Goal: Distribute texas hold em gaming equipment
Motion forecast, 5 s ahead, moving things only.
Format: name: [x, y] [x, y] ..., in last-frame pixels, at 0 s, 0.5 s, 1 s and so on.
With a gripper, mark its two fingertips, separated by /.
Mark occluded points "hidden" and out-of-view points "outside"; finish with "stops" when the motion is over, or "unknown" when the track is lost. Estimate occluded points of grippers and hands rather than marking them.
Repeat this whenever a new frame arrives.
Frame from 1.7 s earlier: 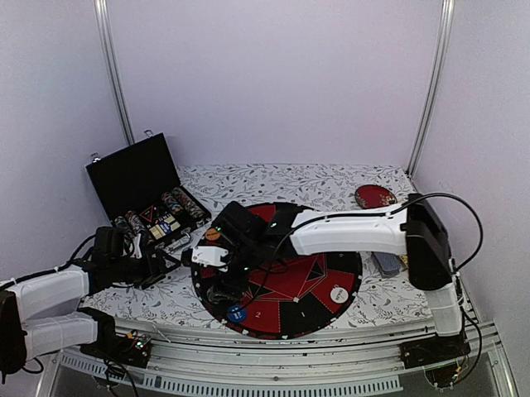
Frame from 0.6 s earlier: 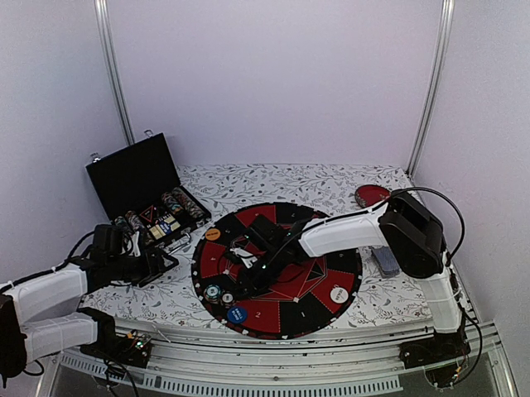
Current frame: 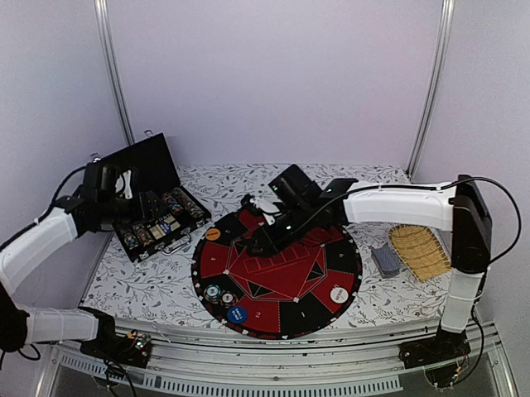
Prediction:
left gripper: [171, 208]/[164, 215] [157, 223]/[148, 229] [146, 236]/[135, 241] [148, 237]/[137, 242] stops
right gripper: [248, 251]/[259, 257] [270, 251]/[283, 259] [288, 251]/[302, 260] [288, 252]/[303, 260] [289, 252]/[304, 261] [290, 253]/[304, 262] [290, 254]/[305, 262] stops

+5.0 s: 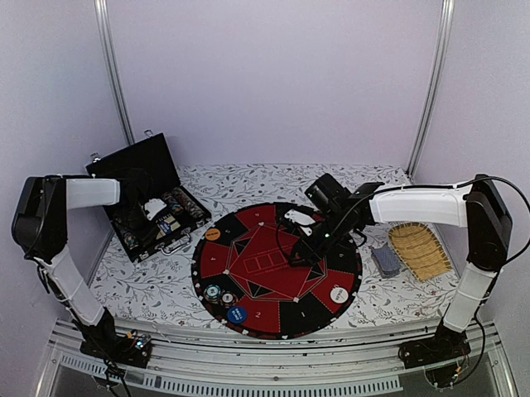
right gripper: [290, 258]/[305, 266] [291, 261]/[305, 269] [291, 262]/[306, 270] [292, 263]/[307, 272] [292, 265]/[307, 273] [292, 267]/[307, 275] [292, 270]/[306, 278] stops

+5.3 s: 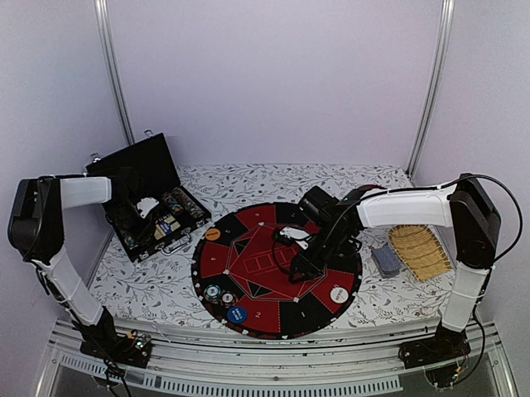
right gripper: [290, 275]/[305, 281] [290, 275]/[305, 282] [291, 276]/[306, 282] [291, 278]/[306, 285] [291, 278]/[306, 285] [291, 279]/[306, 285] [291, 280]/[306, 287] [292, 282]/[306, 289] stops

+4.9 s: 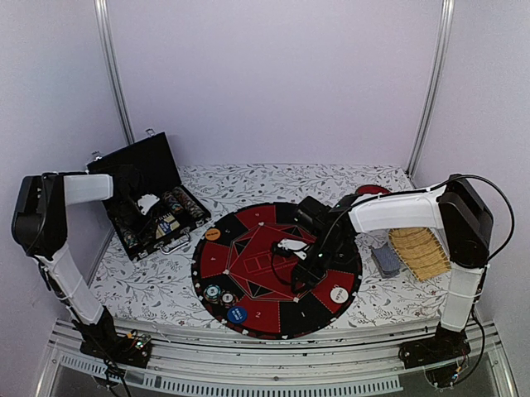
teal poker chip stack: hidden hidden hidden hidden [192, 208] [210, 221] [215, 224] [217, 226] [220, 229] [221, 232] [222, 236]
left gripper: [147, 234]/[137, 239] [147, 237]/[138, 241] [145, 237]/[138, 241] [170, 220]/[165, 225] [196, 206]/[193, 212] [214, 217]/[212, 224] [218, 221]/[217, 228] [221, 223]/[219, 230] [223, 226]/[221, 232] [224, 229]/[223, 236] [225, 232]/[223, 239]
right gripper: [292, 285]/[306, 291] [293, 286]/[307, 292] [292, 286]/[306, 292] [278, 256]/[292, 263] [256, 230]/[271, 239] [218, 236]/[233, 248] [218, 239]/[236, 246] [218, 240]/[236, 246] [221, 240]/[239, 247] [224, 241]/[240, 248] [226, 242]/[241, 249]

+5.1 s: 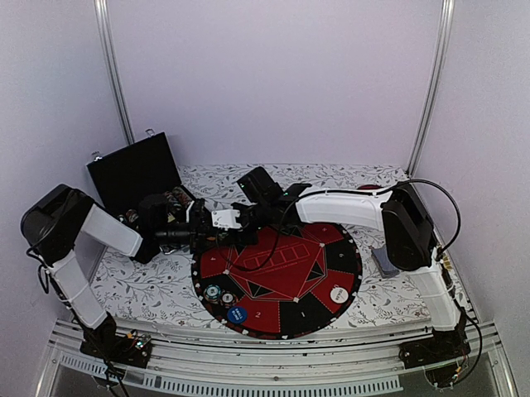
left gripper: [225, 233]/[224, 240] [226, 239]/[224, 246] [226, 239]/[223, 249] [220, 232]/[216, 246] [212, 225]/[206, 239] [205, 218]/[198, 232] [199, 218]/[191, 232] stops

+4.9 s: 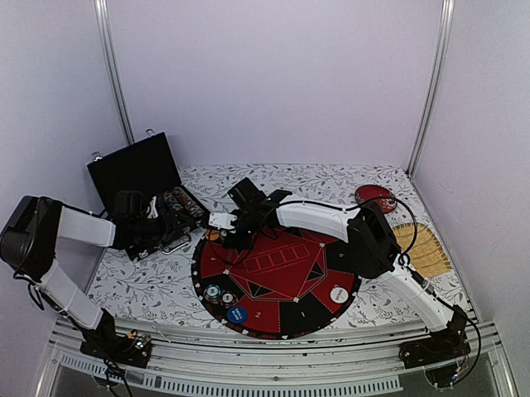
left gripper: [196, 218]/[188, 232] [196, 218]/[188, 232] [195, 214]/[187, 229] [192, 208]/[184, 223] [202, 213]/[195, 226] [232, 235]/[222, 248] [235, 245]/[220, 257] [237, 244]/[224, 254] [237, 240]/[225, 249] [239, 240]/[229, 247] [246, 241]/[238, 248]
right gripper: [221, 243]/[235, 250] [221, 243]/[236, 250] [217, 238]/[235, 246] [210, 230]/[233, 239] [223, 213]/[247, 224] [267, 197]/[286, 210] [274, 219]/[291, 230] stops

